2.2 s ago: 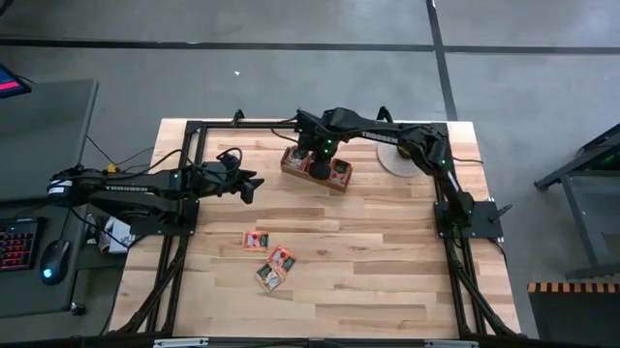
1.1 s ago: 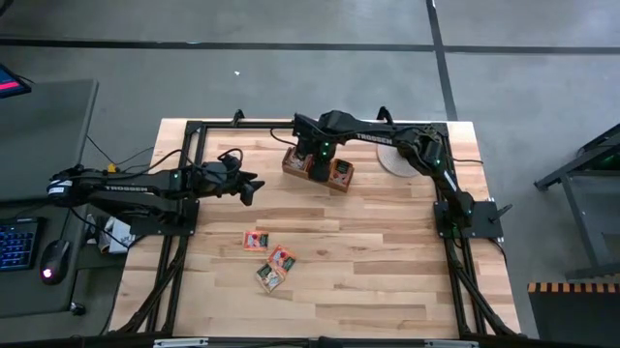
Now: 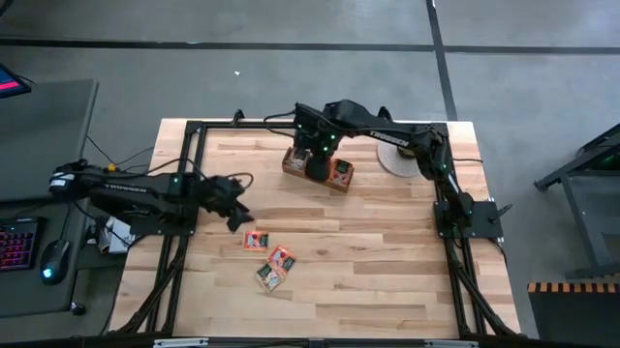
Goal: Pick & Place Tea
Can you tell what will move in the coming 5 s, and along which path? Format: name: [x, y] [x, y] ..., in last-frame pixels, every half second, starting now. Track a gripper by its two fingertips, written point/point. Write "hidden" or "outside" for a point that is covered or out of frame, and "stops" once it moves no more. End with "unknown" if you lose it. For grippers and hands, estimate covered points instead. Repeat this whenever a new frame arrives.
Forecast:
red tea packet: [256, 241] [256, 241] [256, 241] [262, 240] [266, 238] [266, 237] [267, 236] [267, 233] [268, 231] [268, 231] [274, 226]
robot's left gripper: [250, 211]/[254, 219] [242, 227]/[244, 239] [248, 232]/[249, 245] [251, 231]/[253, 244] [252, 229]/[256, 241] [255, 229]/[259, 240] [257, 229]/[261, 240] [260, 225]/[265, 236] [261, 225]/[265, 236] [261, 225]/[265, 237] [256, 216]/[260, 229]
robot's right gripper: [312, 169]/[314, 158] [295, 198]/[297, 187] [289, 222]/[293, 213] [276, 231]/[280, 223] [279, 233]/[286, 229] [279, 228]/[286, 223] [277, 232]/[283, 228] [276, 235]/[282, 231] [277, 231]/[280, 229] [279, 230]/[279, 230] [282, 227]/[282, 227]

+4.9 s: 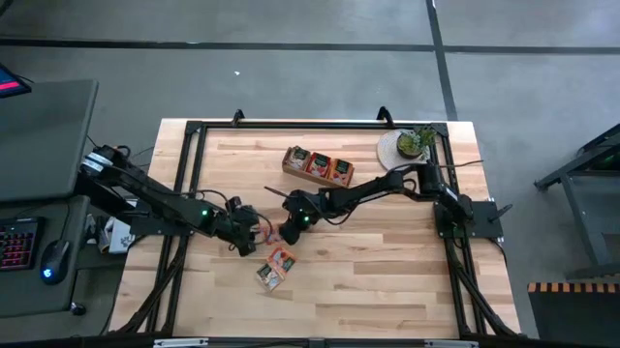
red tea packet: [268, 233] [295, 196] [323, 159] [322, 160] [321, 160] [321, 161] [322, 164] [327, 169] stops
robot's left gripper: [257, 221]/[261, 233] [251, 203]/[257, 214] [252, 195]/[260, 204] [257, 192]/[265, 200] [257, 193]/[265, 201] [257, 193]/[265, 201] [257, 195]/[265, 202] [257, 195]/[265, 203] [257, 196]/[265, 204] [257, 202]/[264, 211] [262, 218]/[267, 228]
robot's right gripper: [282, 231]/[282, 231] [294, 201]/[294, 201] [332, 158]/[332, 158] [348, 141]/[348, 141] [345, 161]/[345, 161] [343, 166]/[343, 166] [343, 172]/[343, 172] [349, 175]/[349, 174] [349, 175]/[350, 170] [341, 178]/[342, 170] [307, 207]/[308, 199]

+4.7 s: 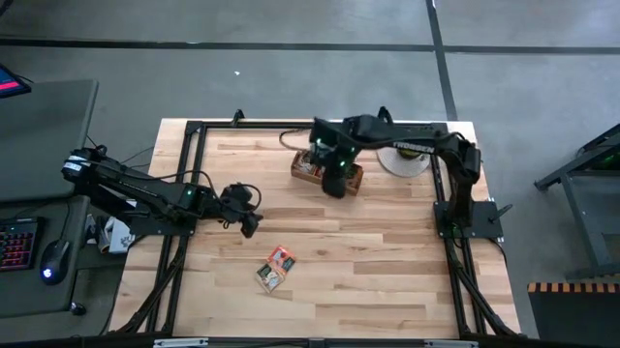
robot's left gripper: [257, 208]/[264, 217] [263, 231]/[267, 241] [271, 247]/[273, 259] [276, 245]/[279, 257] [276, 242]/[279, 254] stops
robot's right gripper: [324, 187]/[325, 179] [311, 221]/[314, 213] [310, 253]/[313, 246] [304, 253]/[307, 246] [310, 259]/[314, 252] [308, 263]/[312, 258] [296, 261]/[301, 257] [291, 254]/[300, 250] [285, 262]/[293, 257] [291, 263]/[299, 257] [294, 260]/[302, 254]

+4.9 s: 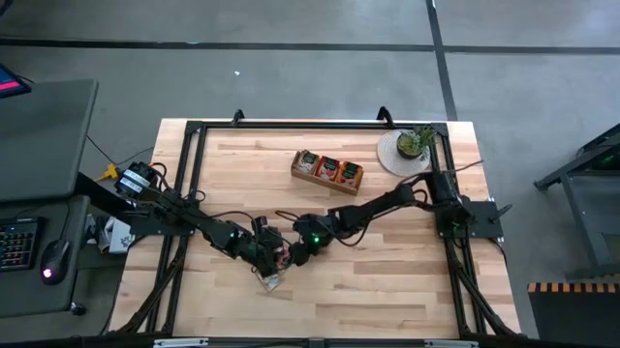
robot's right gripper: [294, 261]/[302, 255] [296, 259]/[304, 253] [294, 258]/[302, 252] [284, 267]/[290, 259] [288, 265]/[292, 261] [297, 262]/[297, 262] [296, 268]/[296, 267] [291, 274]/[287, 266] [289, 269]/[283, 257] [287, 269]/[283, 258] [291, 260]/[290, 258]

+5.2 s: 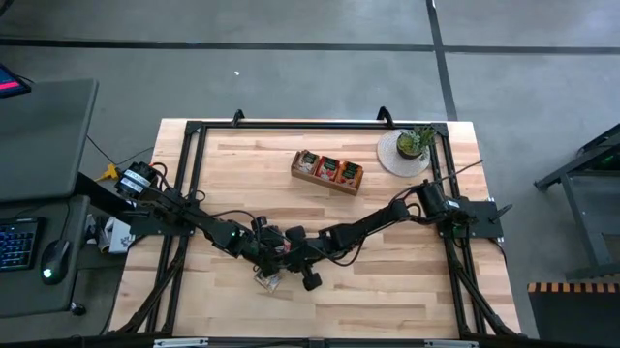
orange tea packet: [283, 250] [283, 249] [285, 245] hidden hidden hidden [344, 173] stops
robot's left gripper: [274, 241]/[277, 253] [274, 237]/[277, 250] [264, 223]/[267, 236] [259, 219]/[263, 232] [247, 192]/[254, 204] [245, 181]/[253, 192] [252, 174]/[261, 184] [256, 176]/[264, 187] [256, 179]/[264, 190] [254, 180]/[262, 191] [253, 184]/[261, 195]
robot's right gripper: [291, 259]/[291, 259] [291, 256]/[291, 256] [293, 253]/[293, 253] [299, 241]/[299, 241] [312, 215]/[312, 215] [341, 175]/[341, 175] [346, 175]/[346, 175] [358, 175]/[358, 175] [356, 172]/[356, 172] stops

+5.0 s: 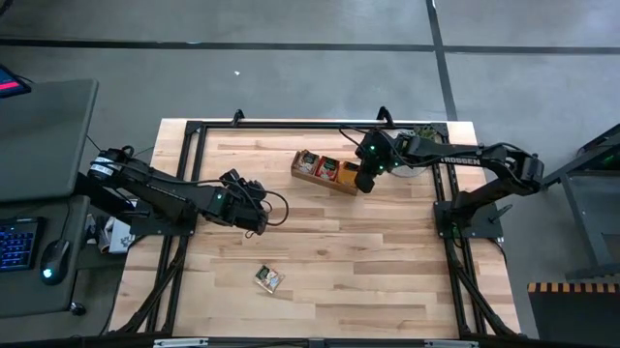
robot's left gripper: [253, 184]/[261, 195] [247, 190]/[257, 200] [234, 212]/[244, 219] [228, 230]/[236, 240] [226, 241]/[232, 252] [233, 255]/[239, 267] [233, 258]/[239, 269] [234, 258]/[239, 270] [238, 263]/[243, 274] [242, 266]/[248, 277] [246, 270]/[250, 279]
robot's right gripper: [356, 170]/[357, 169] [353, 174]/[356, 166] [352, 184]/[352, 183] [316, 239]/[316, 239] [272, 283]/[272, 283] [281, 287]/[281, 287] [277, 287]/[277, 287] [275, 280]/[275, 280] [277, 284]/[277, 284] stops

